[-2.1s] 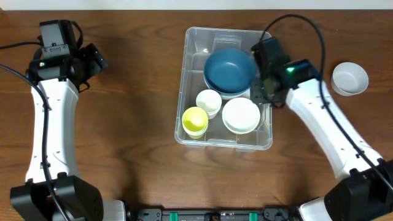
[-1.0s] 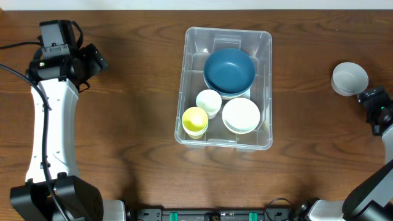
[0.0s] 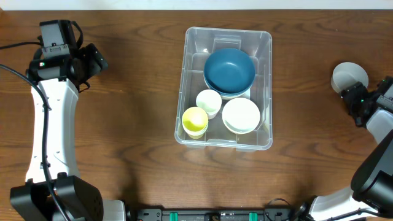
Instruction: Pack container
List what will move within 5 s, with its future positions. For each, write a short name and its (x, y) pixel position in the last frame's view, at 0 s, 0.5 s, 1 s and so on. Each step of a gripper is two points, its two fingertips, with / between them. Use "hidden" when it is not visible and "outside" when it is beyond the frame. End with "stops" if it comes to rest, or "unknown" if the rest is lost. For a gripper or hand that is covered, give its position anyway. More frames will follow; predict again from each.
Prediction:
light grey bowl: (349, 79) (349, 79) (346, 83) (343, 83) (342, 82) (342, 82) (342, 82) (339, 80) (313, 73) (264, 63) (251, 91)
robot's right gripper: (346, 89)/(355, 106) (351, 88)/(360, 104) (351, 95)/(354, 101) (354, 86)/(354, 86) (342, 75)/(354, 87) (358, 93)/(367, 111) (349, 83)/(357, 97) (347, 94)/(347, 94) (338, 72)/(338, 72) (279, 65)/(279, 65) (263, 99)/(263, 99)

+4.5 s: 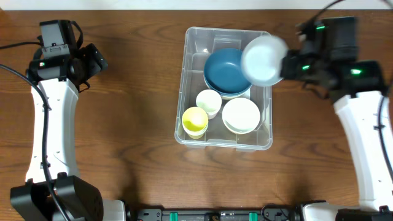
light grey bowl: (265, 61) (252, 89) (241, 115) stops
robot's right gripper: (283, 62)/(283, 62) (264, 97)/(264, 97) (248, 95)/(272, 94) (270, 72)/(303, 69) (313, 133)/(360, 122) (314, 145)/(360, 134) (320, 134)/(374, 118) (323, 133)/(383, 115) (308, 138)/(360, 126) (291, 125)/(337, 114) (288, 120)/(329, 112)

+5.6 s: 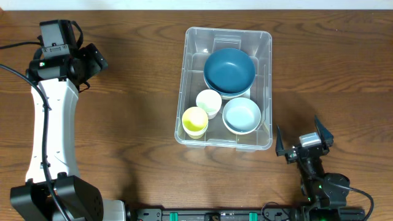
robot's left gripper: (67, 76)/(95, 59) (67, 76)/(95, 59) (67, 76)/(95, 59) (67, 76)/(95, 59) (67, 77)/(96, 60) (44, 101)/(80, 80) (74, 158)/(105, 142) (89, 148)/(116, 134) (88, 131)/(117, 120) (92, 130)/(123, 123) (95, 128)/(128, 123)

